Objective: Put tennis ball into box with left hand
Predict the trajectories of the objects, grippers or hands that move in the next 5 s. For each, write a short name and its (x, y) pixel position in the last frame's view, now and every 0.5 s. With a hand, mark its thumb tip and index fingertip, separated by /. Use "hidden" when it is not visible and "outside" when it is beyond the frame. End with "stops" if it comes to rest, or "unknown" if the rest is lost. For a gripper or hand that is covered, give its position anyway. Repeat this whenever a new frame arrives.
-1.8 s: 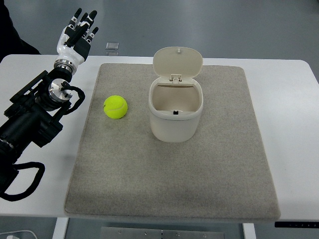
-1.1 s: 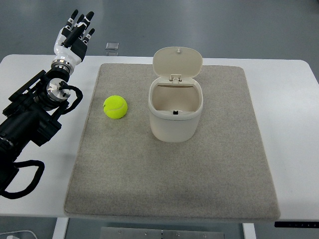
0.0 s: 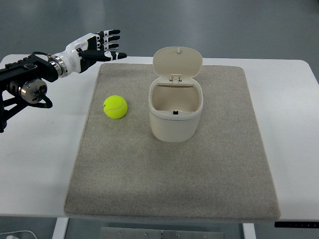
black and white left robot hand: (126, 55)/(119, 31) (120, 77)/(117, 52) (121, 93)/(119, 69) (120, 96)/(118, 72) (124, 100)/(122, 76) (124, 97)/(122, 71) (119, 95)/(118, 67) (118, 99)/(120, 69) (125, 105)/(129, 75) (124, 110)/(129, 81) (121, 114)/(127, 86)

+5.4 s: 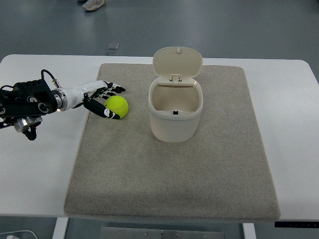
yellow tennis ball: (117, 107) (117, 107) (117, 107) (117, 107) (117, 107) (117, 108) (116, 94) (118, 52) (124, 1) (160, 22) (196, 43)
black and white left robot hand: (119, 118)/(125, 90) (121, 116)/(127, 89) (124, 116)/(130, 88) (124, 117)/(131, 89) (121, 118)/(128, 93) (122, 117)/(127, 98) (123, 101)/(125, 84) (125, 55)/(125, 45) (130, 1)/(130, 1) (165, 25)/(169, 14) (199, 49)/(208, 27)

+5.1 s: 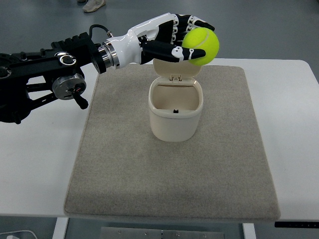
yellow tennis ball: (201, 46) (208, 62) (200, 72) (189, 80) (181, 84) (176, 80) (172, 78) (163, 115) stops
black and white left robot hand: (204, 53)/(214, 29) (211, 70)/(222, 45) (203, 80)/(214, 56) (192, 87)/(202, 66) (184, 91)/(193, 69) (180, 88)/(189, 64) (176, 85)/(184, 58) (181, 92)/(191, 55) (196, 23)/(189, 0) (102, 6)/(88, 0) (76, 0)/(60, 0)

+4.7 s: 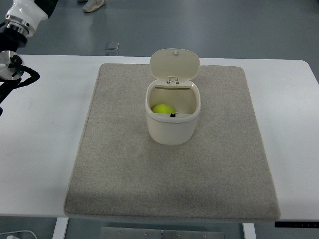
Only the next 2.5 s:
black and white left robot hand: (67, 0)/(50, 0) (81, 0)/(66, 0) (77, 2)/(63, 0) (90, 12)/(78, 4) (89, 3)/(74, 1) (87, 0)/(70, 0)

